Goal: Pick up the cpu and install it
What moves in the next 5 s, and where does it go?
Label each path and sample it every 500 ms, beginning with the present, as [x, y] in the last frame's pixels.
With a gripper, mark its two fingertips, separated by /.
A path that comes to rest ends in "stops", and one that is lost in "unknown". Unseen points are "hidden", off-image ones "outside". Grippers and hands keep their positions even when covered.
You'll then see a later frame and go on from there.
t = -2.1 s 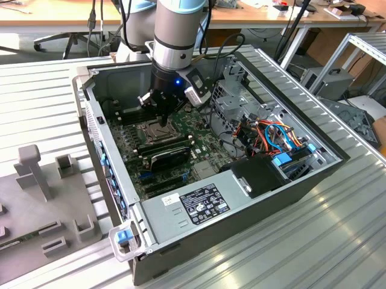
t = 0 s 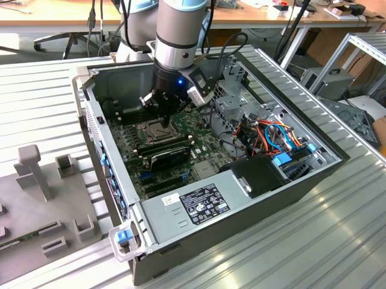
gripper: [165, 124]/[164, 124] [166, 127]/[166, 127] [167, 128]/[167, 128] [167, 128]/[166, 128] [165, 129]/[165, 129] [164, 130]/[163, 130] [162, 131]/[161, 131] stops

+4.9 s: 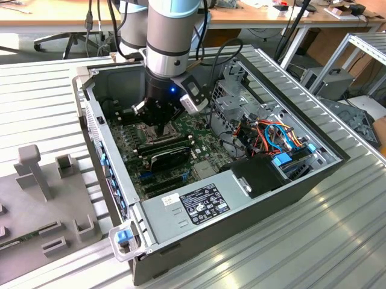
gripper: [159, 132]/[159, 132] [158, 133]/[158, 133] [158, 133]/[157, 133] [158, 133]/[157, 133] [158, 133]/[157, 133] [157, 134]/[157, 134] [155, 134]/[155, 134] [153, 135]/[153, 135] [153, 137]/[153, 137] [153, 139]/[152, 139] [152, 140]/[152, 140]

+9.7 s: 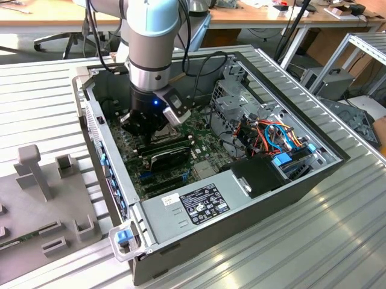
gripper: [147, 141]/[147, 141] [148, 137]/[148, 137] [148, 132]/[148, 132] [148, 129]/[148, 129] [153, 128]/[153, 128] [160, 127]/[160, 127] [166, 125]/[165, 125] [167, 123]/[166, 123] [167, 116]/[167, 116] [167, 109]/[167, 109] [167, 107]/[167, 107]

